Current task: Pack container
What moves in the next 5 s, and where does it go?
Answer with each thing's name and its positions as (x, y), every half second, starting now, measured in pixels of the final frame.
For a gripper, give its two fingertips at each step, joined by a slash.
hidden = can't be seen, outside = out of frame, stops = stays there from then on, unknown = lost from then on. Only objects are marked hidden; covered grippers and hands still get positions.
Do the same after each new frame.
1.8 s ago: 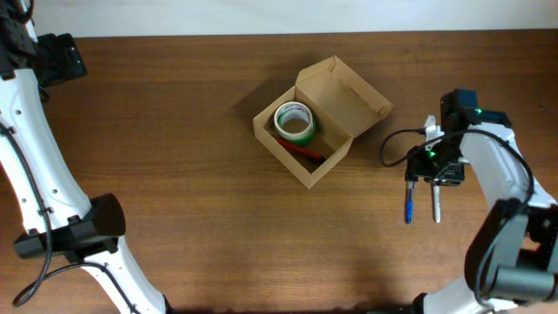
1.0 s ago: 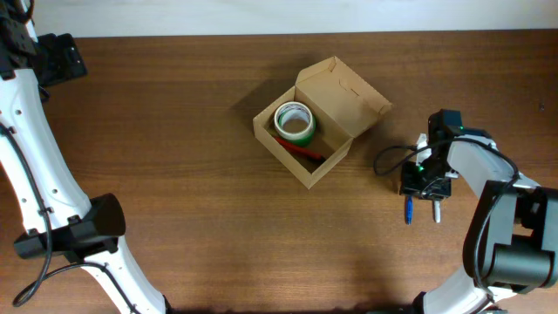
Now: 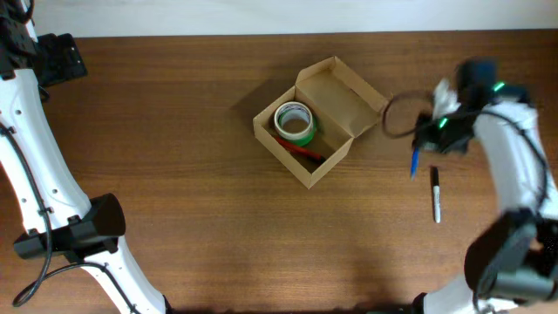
blue pen: (417, 152) (359, 129) (310, 114) (300, 126) (290, 138) (283, 146) hidden hidden hidden hidden hidden
robot's right gripper: (415, 143)/(416, 143) (363, 84)/(363, 84) (309, 118)/(309, 118) (298, 128)/(298, 128) (285, 140)/(285, 139) (282, 150)/(286, 147) (288, 148)/(300, 137) (441, 80)/(483, 70) (456, 166)/(491, 175) (427, 182)/(453, 189) (432, 189)/(448, 192)

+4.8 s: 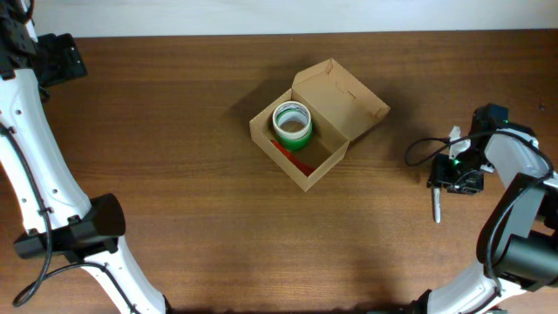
white marker with black cap: (436, 194) (436, 193) (435, 191) (389, 147) (330, 92) (312, 116) (294, 141) hidden hidden hidden hidden
robot's left gripper: (13, 85)/(71, 67) (13, 85)/(71, 67) (13, 85)/(71, 67) (13, 85)/(71, 67) (13, 85)/(72, 67) (13, 85)/(72, 67) (13, 85)/(72, 67) (13, 85)/(72, 67) (13, 85)/(72, 67) (28, 70)/(83, 52) (139, 77)/(139, 77)
robot's right gripper: (430, 186)/(447, 190) (431, 191)/(448, 195) (437, 193)/(438, 193) (429, 113)/(429, 113) (318, 90)/(319, 90) (290, 130)/(290, 130) (286, 143)/(287, 143) (282, 154)/(288, 149) (329, 89)/(340, 81) (485, 103)/(512, 104) (407, 143)/(407, 143)

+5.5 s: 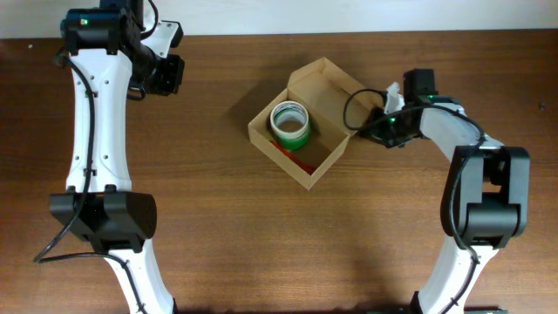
cardboard box with hinged lid: (315, 122) (295, 122) (281, 120) (276, 116) (273, 114) (273, 113) (282, 114) stops
green tape roll: (289, 126) (271, 127) (260, 127) (257, 126) (255, 126) (255, 126) (264, 128) stops
red utility knife: (292, 157) (276, 159) (268, 159) (272, 157) (274, 155) (275, 155) (287, 155) (291, 154) stops
robot's left gripper: (176, 87)/(176, 87) (176, 89)/(177, 89) (183, 108)/(183, 108) (203, 120)/(203, 120) (202, 119)/(203, 119) (208, 130)/(208, 130) (233, 142)/(233, 142) (236, 136)/(236, 136) (217, 121)/(217, 121) (219, 116)/(219, 116) (231, 98)/(231, 98)
robot's right gripper: (361, 134)/(361, 134) (329, 132)/(329, 132) (335, 140)/(335, 140) (339, 118)/(339, 118) (324, 100)/(324, 100) (326, 110)/(326, 110) (370, 99)/(370, 99) (361, 104)/(361, 104) (336, 90)/(336, 90) (331, 87)/(331, 87) (336, 103)/(336, 103)

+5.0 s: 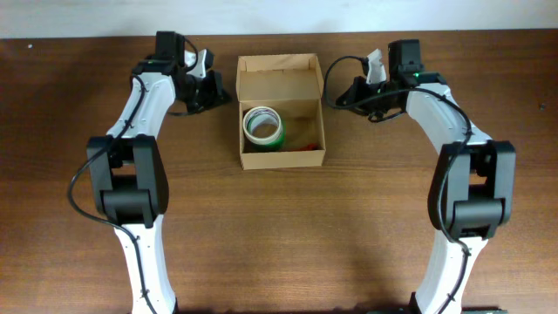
cardboard box with hinged lid: (282, 112) (278, 107) (275, 101) (274, 102) (273, 108) (274, 120) (275, 130) stops
robot's left gripper: (231, 98)/(231, 98) (241, 94)/(241, 94) (245, 72)/(245, 72) (250, 66)/(250, 66) (251, 51)/(251, 51) (259, 48)/(259, 48) (252, 80)/(252, 80) (250, 109)/(250, 109) (247, 129)/(247, 129) (241, 144)/(241, 144) (240, 140)/(240, 140)
robot's right gripper: (336, 103)/(336, 103) (322, 107)/(322, 107) (318, 92)/(318, 92) (317, 81)/(317, 81) (314, 68)/(314, 68) (292, 60)/(292, 60) (294, 81)/(294, 81) (304, 119)/(304, 119) (313, 132)/(313, 132) (310, 142)/(310, 142) (322, 119)/(322, 119)

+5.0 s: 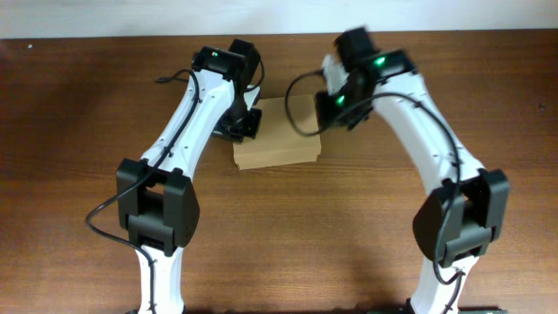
robot's left gripper: (240, 140)/(240, 140) (169, 79)/(194, 79) (124, 79)/(171, 75) (124, 79)/(172, 75) (124, 79)/(172, 75) (124, 79)/(172, 74) (124, 78)/(172, 74) (124, 78)/(172, 74) (124, 78)/(172, 74) (125, 84)/(177, 82) (96, 172)/(155, 164)
robot's right gripper: (322, 119)/(322, 119) (366, 85)/(374, 85) (354, 85)/(397, 85) (354, 86)/(397, 85) (376, 66)/(427, 64) (438, 160)/(496, 166) (403, 197)/(448, 202) stops

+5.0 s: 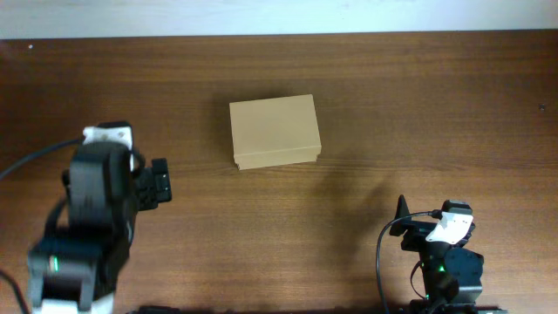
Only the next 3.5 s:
robot's left gripper: (96, 172)/(155, 164) (69, 170)/(129, 151) (96, 193)/(148, 176) (110, 202)/(158, 186) (116, 206)/(163, 190) stops

